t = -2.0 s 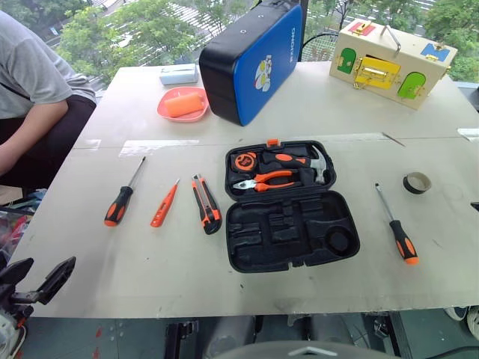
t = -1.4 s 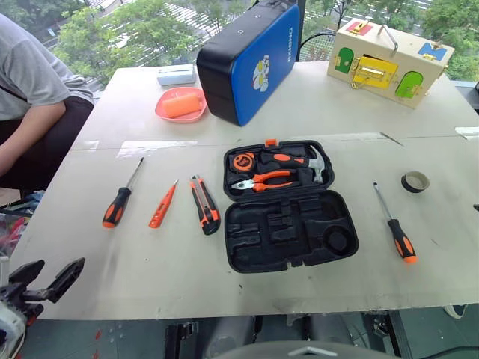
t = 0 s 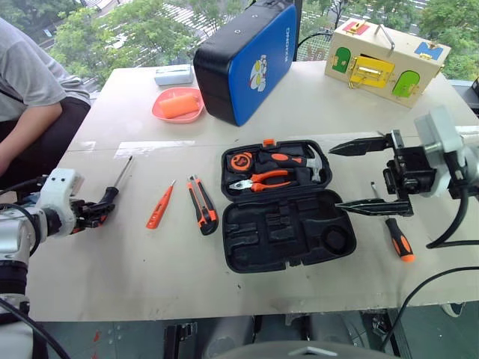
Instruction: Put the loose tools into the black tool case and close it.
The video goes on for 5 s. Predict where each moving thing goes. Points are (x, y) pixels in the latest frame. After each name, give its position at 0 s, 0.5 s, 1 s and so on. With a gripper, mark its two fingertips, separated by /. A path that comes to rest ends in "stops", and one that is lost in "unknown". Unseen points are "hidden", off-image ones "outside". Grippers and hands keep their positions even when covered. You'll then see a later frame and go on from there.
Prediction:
black and orange screwdriver: (109, 198) (196, 178) (267, 205) (272, 204) (269, 201) (265, 197) (266, 198) (269, 197) stops
orange voltage tester pen: (160, 206) (161, 205) (159, 206) hidden hidden (163, 203) hidden hidden (169, 200) stops
black tool case: (283, 207) (284, 205) (283, 205) (283, 203) (282, 199) (281, 196) stops
left gripper: (109, 205)/(115, 206) (188, 184)/(191, 191) (254, 206)/(256, 217) (261, 201)/(266, 214) (262, 199)/(265, 208) (262, 197)/(263, 202) (263, 196)/(264, 200) (266, 196)/(267, 200) (260, 169)/(257, 203) (276, 181)/(267, 222) (273, 184)/(264, 227)
right gripper: (329, 151)/(335, 205) (340, 174)/(345, 225) (353, 185)/(353, 233) (356, 180)/(354, 228) (356, 179)/(353, 226) (356, 177)/(352, 224) (356, 177)/(352, 223) (358, 178)/(352, 223) (432, 217)/(405, 245) (447, 243)/(414, 261) (412, 228)/(388, 236)

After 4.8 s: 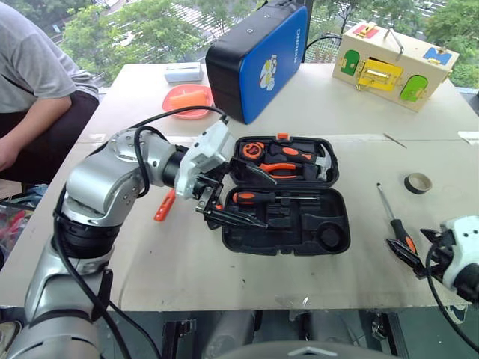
black and orange screwdriver: (272, 197) (266, 198) (265, 199) (263, 200) (263, 200) (263, 200) (261, 200) (254, 202) (266, 199) (257, 201) (259, 200)
black and orange screwdriver: (398, 227) (394, 217) (335, 213) (287, 210) (287, 209) (287, 209) (285, 209) (280, 211) (292, 210) (282, 210) (283, 210)
orange voltage tester pen: (168, 200) (163, 203) hidden hidden (157, 208) (158, 208) (156, 209) (148, 214) (164, 203) (153, 209) (188, 212)
orange and black utility knife: (208, 201) (205, 203) (203, 204) (201, 205) (201, 205) (201, 205) (198, 206) (192, 209) (205, 203) (195, 207) (196, 206)
roll of black tape: (417, 182) (412, 180) hidden hidden hidden hidden (408, 179) hidden hidden hidden hidden
black tool case: (286, 196) (281, 196) (279, 197) (277, 197) (277, 197) (277, 197) (275, 198) (269, 199) (281, 197) (272, 198) (274, 198)
left gripper: (277, 183)/(267, 227) (267, 185)/(260, 227) (246, 193)/(243, 235) (228, 199)/(229, 241) (228, 196)/(228, 238) (229, 196)/(229, 237) (219, 198)/(224, 236) (144, 227)/(169, 246) (88, 242)/(126, 248) (153, 216)/(162, 214) (183, 215)/(189, 217)
right gripper: (420, 230)/(386, 240) (400, 226)/(391, 229) (345, 212)/(341, 222) (301, 200)/(301, 217) (290, 182)/(290, 217) (285, 195)/(285, 214) (281, 193)/(280, 201) (284, 156)/(290, 196) (284, 158)/(296, 207) (284, 168)/(294, 222) (294, 180)/(302, 233)

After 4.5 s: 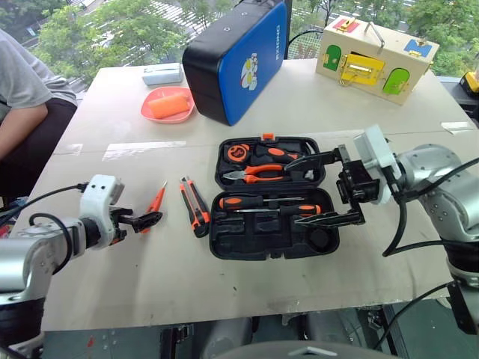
orange voltage tester pen: (153, 209) (188, 212) (223, 214) (254, 217) stops
left gripper: (153, 216)/(162, 214) (183, 215)/(189, 217) (213, 214)/(215, 220) (239, 213)/(240, 222) (242, 211)/(240, 231) (243, 194)/(243, 213) (249, 204)/(250, 210) (249, 210)/(249, 215) (249, 213)/(249, 218) (250, 216)/(250, 221) (250, 216)/(249, 222)
right gripper: (284, 168)/(294, 222) (294, 180)/(302, 233) (303, 191)/(310, 243) (311, 197)/(315, 249) (311, 194)/(313, 244) (311, 192)/(312, 242) (311, 194)/(313, 242) (312, 190)/(312, 238) (312, 188)/(311, 235) (311, 186)/(310, 233) (311, 185)/(309, 231)

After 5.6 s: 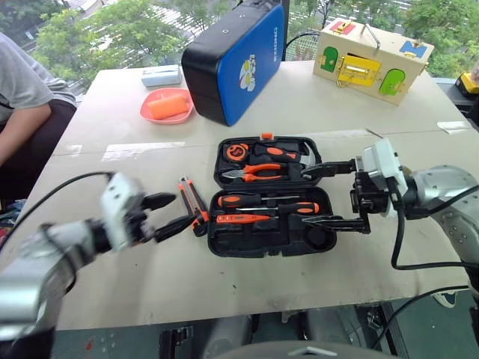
black and orange screwdriver: (255, 200) (268, 197) (261, 198) (264, 198) (261, 199) (258, 200) (257, 200) (257, 200) (261, 199) stops
black and orange screwdriver: (281, 208) (293, 208) (287, 208) (289, 208) (286, 208) (283, 208) (282, 208) (282, 208) (286, 208) stops
orange voltage tester pen: (245, 218) (256, 215) (249, 217) (252, 216) (249, 218) (246, 218) (245, 218) (245, 218) (250, 217) stops
orange and black utility knife: (194, 206) (207, 200) (200, 203) (204, 203) (195, 206) (181, 211) (175, 214) (171, 212) (233, 216) (255, 230) (260, 237)
black tool case: (270, 197) (283, 196) (275, 197) (279, 197) (275, 197) (272, 197) (271, 197) (271, 197) (276, 197) stops
left gripper: (177, 196)/(197, 216) (121, 249)/(156, 254) (193, 200)/(202, 196) (198, 197)/(205, 195) (192, 199)/(198, 197) (182, 200)/(189, 198) (178, 207)/(196, 212) (175, 210)/(185, 213) (229, 211)/(229, 226) (251, 222)/(248, 241) (256, 222)/(251, 242)
right gripper: (301, 173)/(302, 220) (294, 174)/(301, 222) (294, 179)/(297, 228) (296, 176)/(296, 224) (298, 176)/(297, 223) (298, 177)/(297, 223) (297, 177)/(296, 223) (299, 179)/(297, 227) (310, 202)/(317, 254) (315, 205)/(319, 259) (316, 202)/(317, 255)

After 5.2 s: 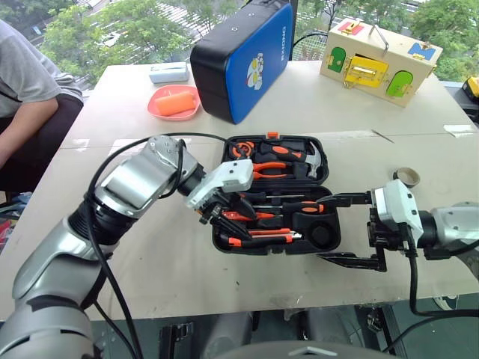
roll of black tape: (406, 177) (409, 179) (409, 179) (409, 179) (409, 179) (407, 177) (404, 175) (331, 213) (325, 228) (323, 234) (323, 234)
left gripper: (256, 218)/(251, 239) (256, 235)/(254, 239) (263, 224)/(260, 230) (270, 177)/(272, 201) (283, 164)/(287, 202) (280, 164)/(284, 203) (278, 165)/(284, 204) (268, 196)/(266, 239) (268, 198)/(266, 242) (269, 198)/(268, 242) (236, 206)/(236, 229)
right gripper: (316, 201)/(317, 254) (316, 201)/(315, 254) (324, 198)/(320, 248) (380, 186)/(362, 222) (430, 177)/(401, 199) (401, 174)/(394, 187) (398, 173)/(393, 178) (326, 218)/(323, 230) (321, 229)/(321, 245) (318, 230)/(323, 251) (329, 214)/(333, 234)

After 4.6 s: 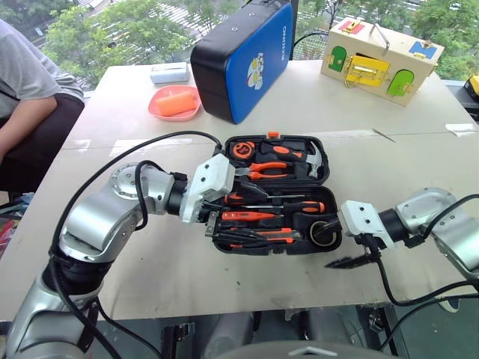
black and orange screwdriver: (263, 197) (263, 197) (263, 202) (265, 213) (267, 224) (268, 228) (268, 228) (267, 224) (262, 205) (261, 197) hidden
black and orange screwdriver: (288, 207) (288, 207) (290, 211) (293, 222) (297, 233) (299, 237) (299, 237) (297, 233) (290, 214) (287, 206) hidden
orange voltage tester pen: (251, 216) (251, 216) (252, 221) (254, 234) (257, 247) (258, 252) (258, 252) (257, 247) (251, 226) (250, 215) hidden
orange and black utility knife: (261, 237) (261, 237) (263, 243) (266, 257) (270, 270) (272, 276) (272, 276) (270, 271) (263, 247) (262, 236) hidden
roll of black tape: (323, 234) (323, 234) (326, 239) (332, 250) (337, 262) (340, 266) (340, 266) (338, 261) (328, 239) (326, 228) hidden
black tool case: (277, 195) (277, 195) (278, 200) (281, 211) (285, 223) (286, 227) (286, 227) (284, 221) (278, 194) (277, 193) (275, 216)
left gripper: (269, 197)/(268, 242) (228, 208)/(228, 226) (203, 217)/(204, 221) (200, 224)/(204, 231) (198, 231)/(204, 241) (197, 211)/(207, 221) (220, 185)/(223, 188) (221, 183)/(224, 186) (217, 162)/(220, 167) (205, 172)/(212, 182) (172, 207)/(189, 226)
right gripper: (316, 231)/(324, 266) (332, 210)/(335, 226) (345, 199)/(346, 207) (354, 205)/(354, 218) (363, 210)/(363, 230) (355, 190)/(352, 209) (329, 178)/(328, 182) (329, 171)/(328, 175) (332, 153)/(331, 159) (343, 166)/(340, 176) (354, 226)/(355, 245)

